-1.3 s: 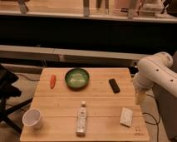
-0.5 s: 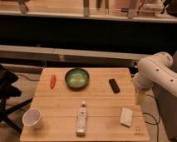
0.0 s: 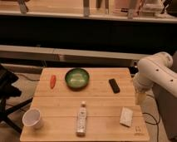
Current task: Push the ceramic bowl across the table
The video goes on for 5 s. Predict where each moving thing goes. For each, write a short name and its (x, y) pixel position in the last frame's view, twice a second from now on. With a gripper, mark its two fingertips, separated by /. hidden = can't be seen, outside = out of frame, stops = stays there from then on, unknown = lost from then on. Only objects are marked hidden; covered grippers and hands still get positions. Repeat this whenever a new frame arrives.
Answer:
robot's right gripper: (138, 104)/(133, 83) (138, 104)/(133, 83) (130, 99)/(124, 79) (127, 97)/(121, 78) (124, 95)/(118, 76) (120, 93)/(113, 75) (116, 91)/(109, 73) (115, 90)/(107, 73) (113, 90)/(105, 73) (112, 90)/(104, 73) (110, 90)/(102, 74)

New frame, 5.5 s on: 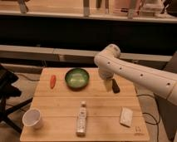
robot's right gripper: (109, 90)/(101, 74) (107, 91)/(100, 75) (106, 91)/(98, 75) (105, 92)/(98, 76) (104, 92)/(97, 77) (103, 92)/(96, 77) (101, 92)/(95, 77) (101, 92)/(94, 77) stops

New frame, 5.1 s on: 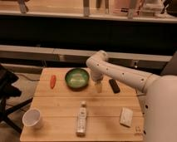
robot's right gripper: (99, 92)/(93, 78) (99, 93)/(93, 78) (98, 92)/(93, 79) (96, 88)/(94, 83) (93, 86)/(92, 85) (90, 85)/(89, 84) (91, 86)/(90, 85) (93, 85)/(92, 85) (88, 85)/(87, 84) (91, 85)/(90, 84) (93, 85)/(92, 85)

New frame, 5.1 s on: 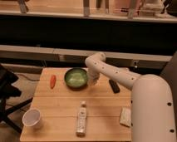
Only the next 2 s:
robot's right gripper: (91, 85)/(90, 84) (87, 85)/(87, 84) (91, 86)/(91, 85) (87, 85)/(87, 84) (88, 85)/(87, 84)

